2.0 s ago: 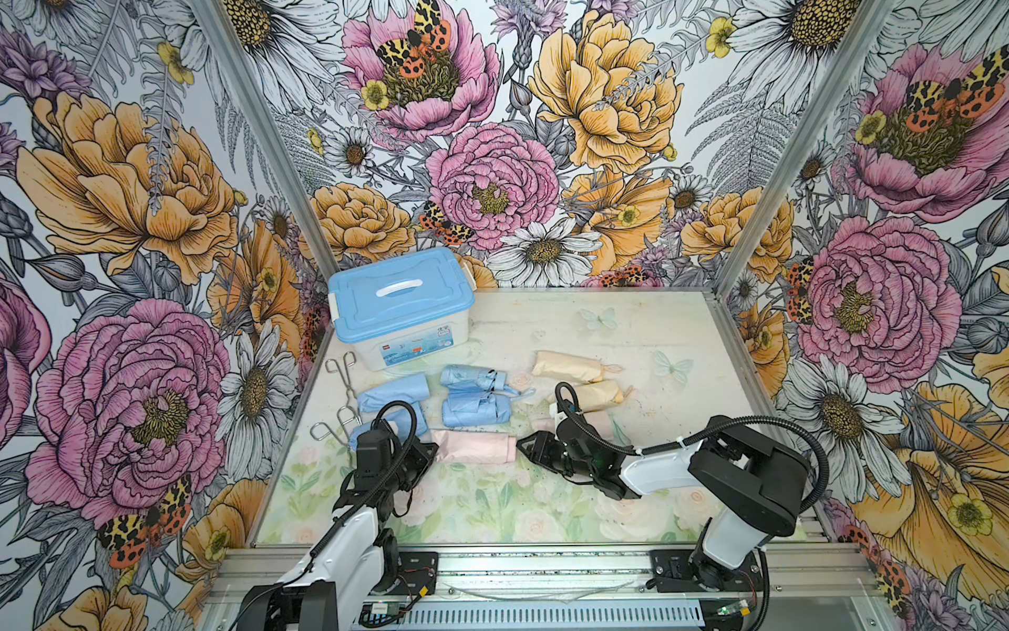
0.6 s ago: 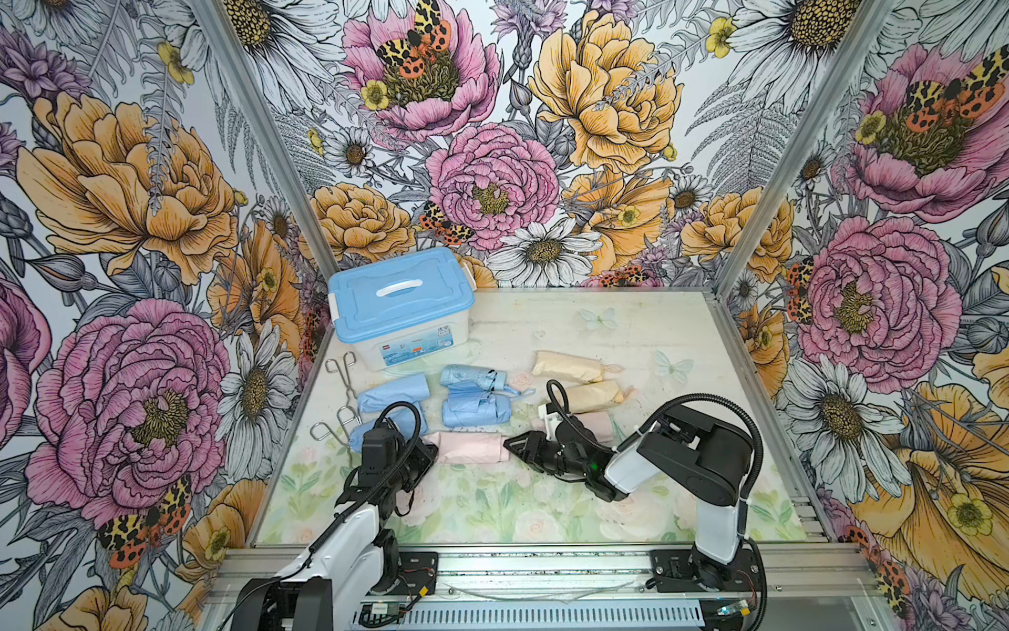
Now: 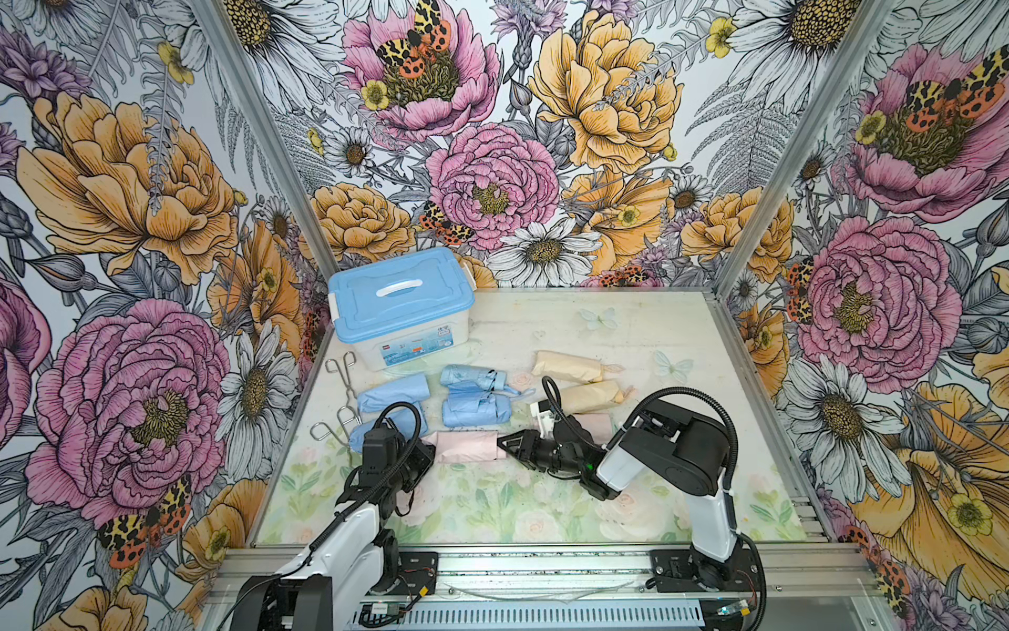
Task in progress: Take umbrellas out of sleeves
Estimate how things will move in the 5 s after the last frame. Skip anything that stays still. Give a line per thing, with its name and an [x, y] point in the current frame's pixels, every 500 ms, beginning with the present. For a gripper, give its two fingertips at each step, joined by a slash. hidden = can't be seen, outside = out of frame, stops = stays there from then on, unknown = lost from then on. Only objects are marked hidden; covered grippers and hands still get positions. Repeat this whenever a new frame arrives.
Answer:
pink umbrella sleeve: [465, 446] [464, 446] [461, 446] [453, 448] [443, 449] [437, 450] [433, 451] [427, 451] [421, 451] [414, 453] [404, 452]
left gripper: [434, 445]/[435, 450] [432, 445]/[434, 450] [426, 443]/[428, 448] [417, 445]/[418, 449] [408, 447]/[410, 452] [403, 449]/[404, 454] [398, 450]/[399, 454] [392, 451]/[393, 456] [384, 451]/[386, 456] [378, 453]/[379, 458] [370, 454]/[371, 459]

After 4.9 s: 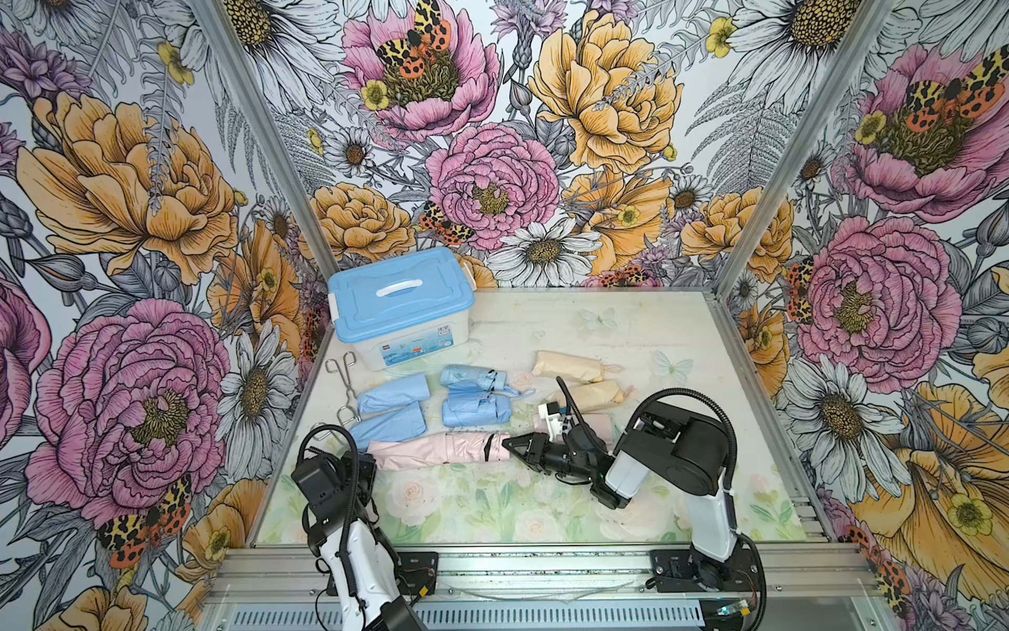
left gripper: [372, 454]/[374, 459] [363, 454]/[365, 459] [356, 454]/[358, 459] [346, 442]/[356, 451] [332, 423]/[348, 434] [343, 403]/[360, 417] [364, 387]/[380, 404] [402, 370]/[412, 387] [468, 344]/[470, 357] [514, 335]/[520, 345] [538, 340]/[545, 351]
right gripper: [501, 442]/[501, 446] [503, 440]/[503, 445] [503, 440]/[503, 445] [503, 440]/[503, 445] [501, 439]/[502, 445] [501, 434]/[504, 442] [502, 420]/[509, 432] [517, 396]/[528, 413] [560, 369]/[571, 386] [594, 357]/[605, 374] [615, 354]/[626, 370]

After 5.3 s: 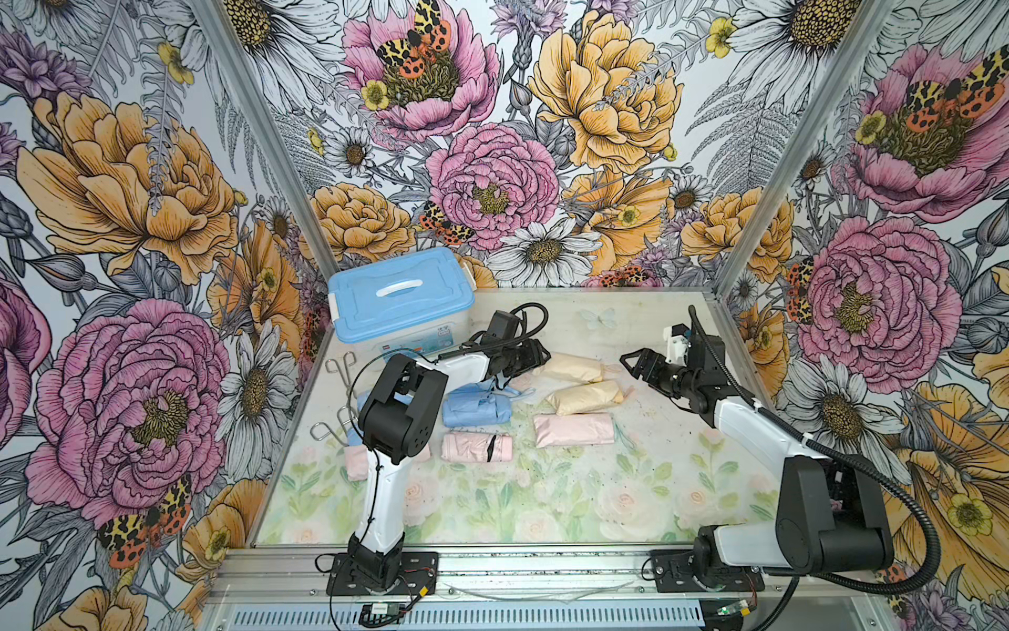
beige folded umbrella: [572, 368] [572, 368] [572, 368] [573, 368] [573, 366] [571, 363] [569, 360] [571, 360] [580, 358] [587, 359] [594, 360]
beige umbrella sleeve: [568, 368] [568, 368] [568, 368] [568, 368] [566, 366] [562, 363] [558, 360] [555, 361] [548, 360] stops
left gripper: [542, 347]/[550, 358] [541, 355]/[546, 363] [540, 361]/[542, 366] [539, 363]/[541, 368] [538, 363]/[540, 368] [536, 362]/[537, 367] [533, 361]/[534, 366] [530, 363]/[531, 368] [523, 362]/[525, 366] stops
right gripper: [620, 357]/[631, 372] [616, 364]/[627, 377] [609, 363]/[618, 373] [598, 363]/[605, 371] [592, 361]/[596, 367] [589, 356]/[591, 362] [587, 353]/[588, 358] [588, 355]/[590, 360] [597, 354]/[599, 358] [605, 354]/[606, 359] [614, 356]/[616, 360]

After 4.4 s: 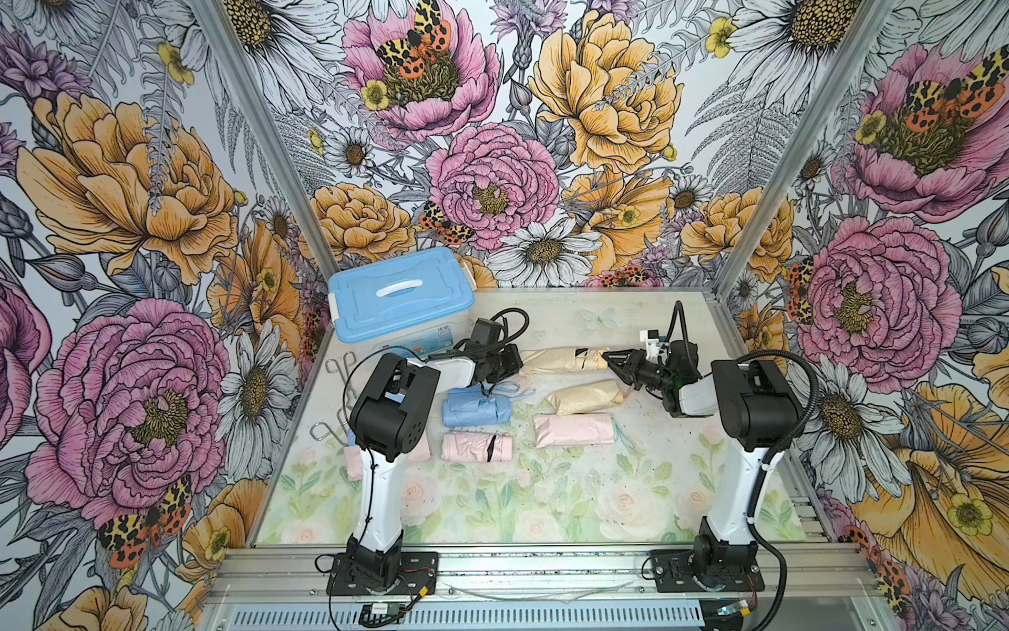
beige folded umbrella: [585, 358] [592, 360] [600, 361] [607, 360] stops
left gripper: [522, 361]/[523, 366] [517, 362]/[519, 367] [514, 363]/[515, 368] [512, 363]/[514, 368] [515, 357]/[517, 366] [526, 336]/[529, 350] [539, 315]/[538, 333] [558, 363]/[555, 379] [566, 390]/[563, 404] stops
right gripper: [602, 353]/[604, 358] [612, 355]/[613, 360] [622, 357]/[624, 361] [632, 357]/[633, 361] [634, 355]/[640, 372] [659, 345]/[671, 362] [664, 341]/[675, 360] [650, 354]/[662, 373] [642, 366]/[655, 383] [639, 370]/[652, 387] [636, 373]/[649, 389]

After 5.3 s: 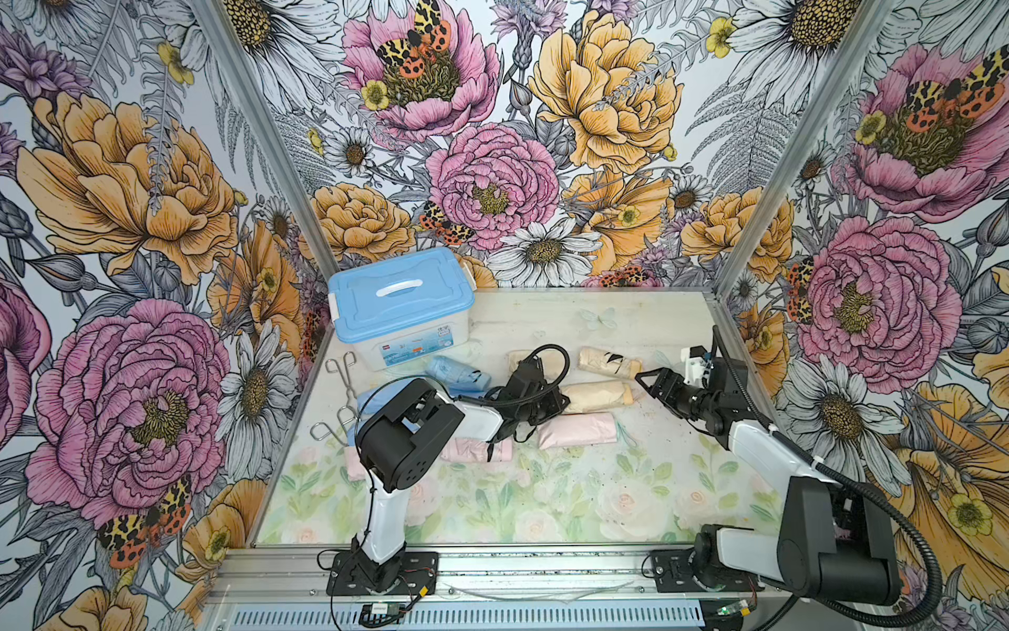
beige folded umbrella: [598, 396] [586, 395] [577, 394] [577, 394] [577, 393] [576, 392] [575, 392] [579, 394] [584, 394] [589, 394] [594, 394]
beige umbrella sleeve: [593, 396] [581, 395] [572, 394] [572, 394] [571, 392] [570, 391] [569, 391] [565, 392] [556, 393] [550, 393] [547, 392]
left gripper: [569, 398]/[568, 404] [554, 393]/[554, 399] [542, 390]/[542, 396] [542, 389]/[542, 396] [541, 388]/[541, 394] [540, 388]/[540, 393] [539, 388]/[539, 394] [535, 392]/[535, 397] [526, 390]/[526, 395] stops
right gripper: [634, 375]/[646, 391] [622, 387]/[634, 401] [611, 396]/[621, 408] [601, 392]/[610, 403] [598, 390]/[601, 399] [595, 389]/[596, 395] [594, 389]/[594, 394] [598, 391]/[598, 396] [603, 391]/[603, 396] [609, 390]/[609, 395] [615, 389]/[615, 393]

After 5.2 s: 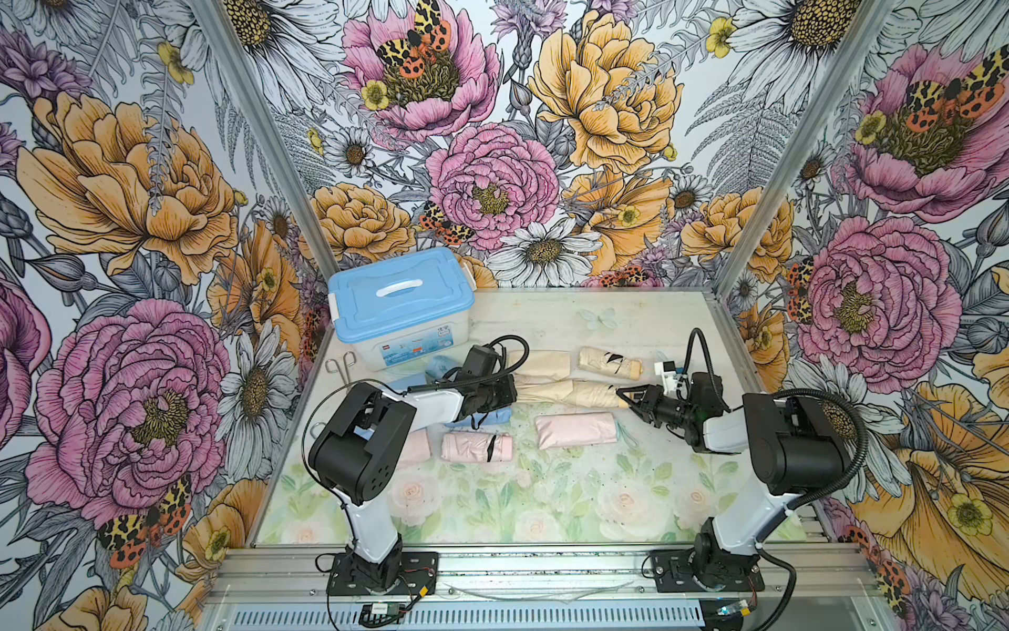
beige folded umbrella: [596, 394] [602, 393] [609, 391] [615, 393] stops
left gripper: [517, 391]/[517, 396] [514, 390]/[514, 394] [513, 389]/[513, 395] [516, 387]/[515, 398] [522, 380]/[518, 394] [528, 370]/[523, 389] [540, 375]/[535, 395] [547, 389]/[542, 409] [550, 409]/[544, 429] [553, 425]/[547, 442] [559, 429]/[553, 443]
right gripper: [616, 388]/[616, 393] [623, 388]/[623, 393] [630, 385]/[631, 391] [635, 387]/[644, 399] [647, 383]/[658, 398] [653, 375]/[664, 393] [639, 378]/[653, 398] [628, 389]/[641, 408] [622, 401]/[634, 417] [618, 410]/[632, 424] [615, 413]/[629, 427]

